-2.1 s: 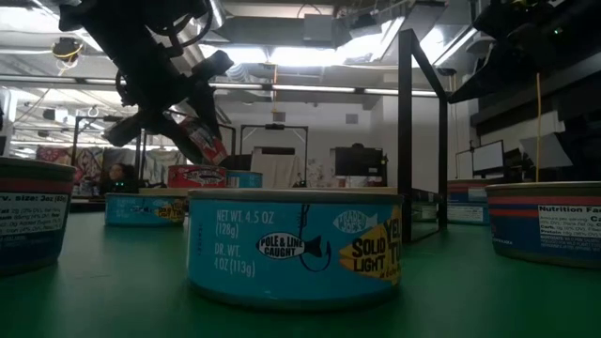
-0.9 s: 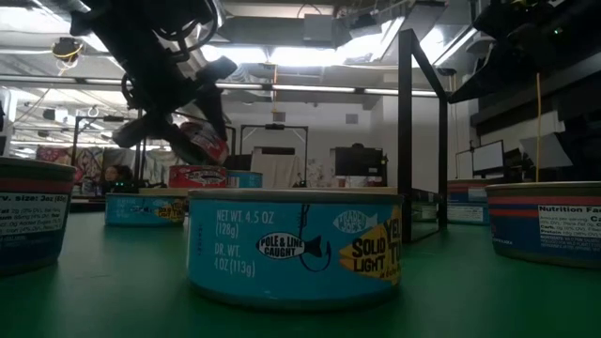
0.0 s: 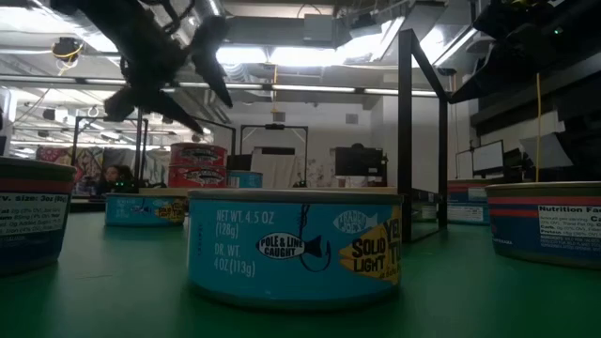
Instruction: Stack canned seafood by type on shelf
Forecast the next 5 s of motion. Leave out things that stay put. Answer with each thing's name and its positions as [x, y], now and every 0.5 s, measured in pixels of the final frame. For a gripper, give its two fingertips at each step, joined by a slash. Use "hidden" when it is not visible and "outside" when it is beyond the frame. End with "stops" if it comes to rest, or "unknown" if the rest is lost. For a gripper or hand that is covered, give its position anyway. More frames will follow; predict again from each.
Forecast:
light blue tuna can: [145, 209] [145, 209] [145, 209] [145, 209] [146, 210] [151, 210] [151, 210] [153, 210] [162, 205] [181, 189] [201, 169]
robot's left gripper: [205, 131]/[232, 106] [194, 101]/[217, 63] [196, 128]/[206, 96] [143, 172]/[143, 166] [148, 200]/[133, 210] [151, 203]/[142, 211] [150, 205]/[145, 209] [148, 205]/[148, 205] [164, 189]/[164, 189] [186, 164]/[186, 164] [205, 138]/[205, 138]

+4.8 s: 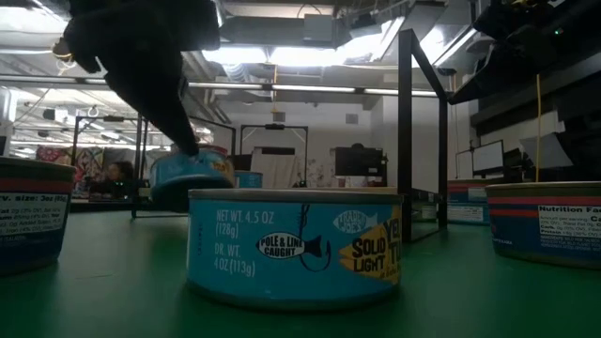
light blue tuna can: [193, 179] [214, 154] [236, 130] [249, 134] [256, 138] [263, 141] [263, 145] [249, 154] [245, 156] stops
robot's left gripper: [197, 151]/[197, 151] [218, 118]/[218, 118] [238, 94]/[238, 94] [254, 109]/[254, 109] [258, 114]/[258, 114] [270, 118]/[270, 118] [266, 129]/[266, 129] [253, 139]/[253, 139] [247, 143]/[247, 143] stops

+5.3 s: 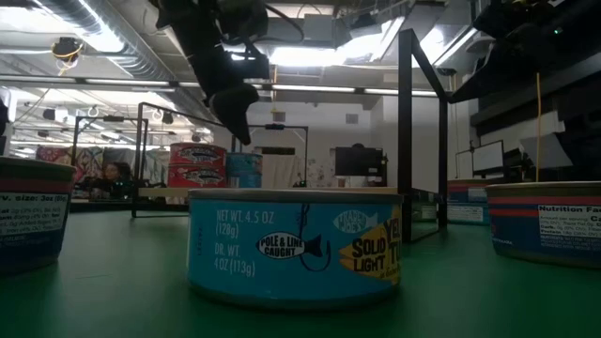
navy can with red stripes: [0, 217] [0, 217] [0, 217] [0, 217] [0, 217] [0, 217] [0, 217] [0, 217] [0, 218] [13, 222] [92, 217]
robot's left gripper: [246, 142]/[248, 144] [273, 102]/[278, 103] [273, 52]/[285, 32] [224, 9]/outside [109, 66]/[132, 18] [26, 100]/[46, 55] outside outside outside outside [84, 190]/[84, 190]
robot's right gripper: [452, 96]/[448, 99] [452, 96]/[448, 99] [452, 96]/[448, 99] [453, 95]/[448, 99] [463, 51]/[445, 65] [476, 6]/[448, 25] [476, 5]/[447, 23] [475, 4]/[447, 21] [475, 4]/[447, 21] [472, 3]/[443, 17] outside

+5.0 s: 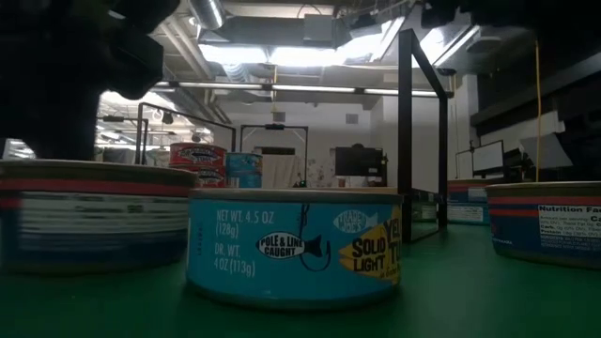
navy can with red stripes: [92, 217] [138, 215] [152, 213] [145, 202] [132, 190] [121, 183] [112, 182] [98, 180] [77, 178] [55, 176] [45, 176]
robot's left gripper: [84, 190]/[84, 190] [113, 191]/[114, 191] [123, 192]/[123, 192] [75, 212]/[75, 212] [74, 200]/[74, 200] [48, 91]/[48, 91] outside outside outside/[49, 58] [40, 143]/[99, 104] [36, 175]/[88, 146]
robot's right gripper: outside outside [461, 19]/outside [456, 25]/outside [448, 29]/[412, 1] [442, 32]/[408, 4] [442, 30]/[408, 2] [442, 31]/[408, 3] [443, 33]/[409, 5] [443, 35]/[409, 6] [436, 38]/[405, 10]

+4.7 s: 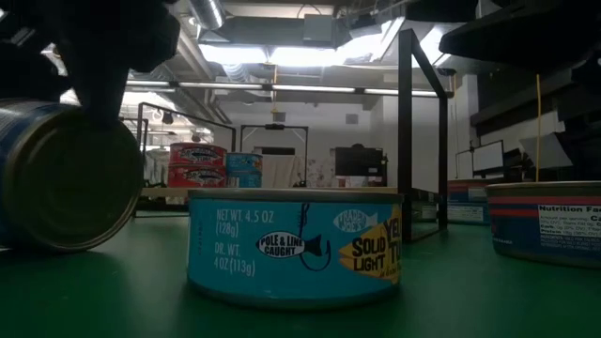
navy can with red stripes: [47, 176] [43, 176] [84, 165] [198, 131] [281, 111] [291, 124] [292, 145] [290, 164] [290, 170] [290, 175] [290, 175]
robot's left gripper: [41, 165]/[99, 133] [33, 174]/[79, 147] [73, 158]/[102, 136] [213, 104]/[239, 76] [279, 111]/[296, 103] [284, 109]/[292, 116] [287, 141]/[288, 156] [286, 154]/[284, 173] [285, 153]/[285, 176] [287, 150]/[287, 174] [289, 130]/[298, 145]
robot's right gripper: [443, 35]/[409, 6] [432, 38]/[403, 14] [425, 43]/[400, 29] [447, 2]/outside outside outside outside outside outside stops

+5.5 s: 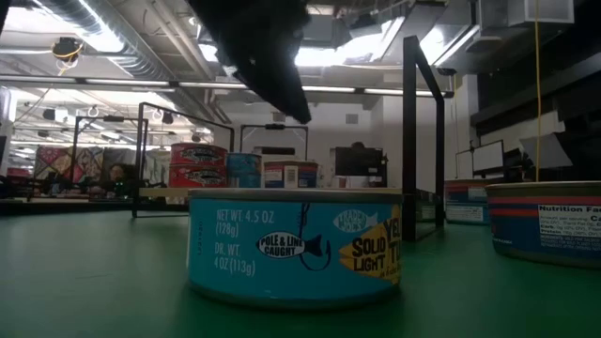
light blue tuna can: [295, 249] [295, 249] [295, 249] [295, 249] [295, 249] [295, 249] [295, 249] [297, 250] [317, 245] [339, 234] [357, 215]
robot's left gripper: [294, 113]/[308, 120] [268, 123]/[309, 83] [187, 149]/[255, 78] [168, 208]/[236, 148] [181, 205]/[253, 144] [194, 217]/[256, 169] [194, 237]/[240, 205] [210, 228]/[228, 216] [235, 212]/[236, 212] [258, 200]/[258, 200] [286, 141]/[286, 141]

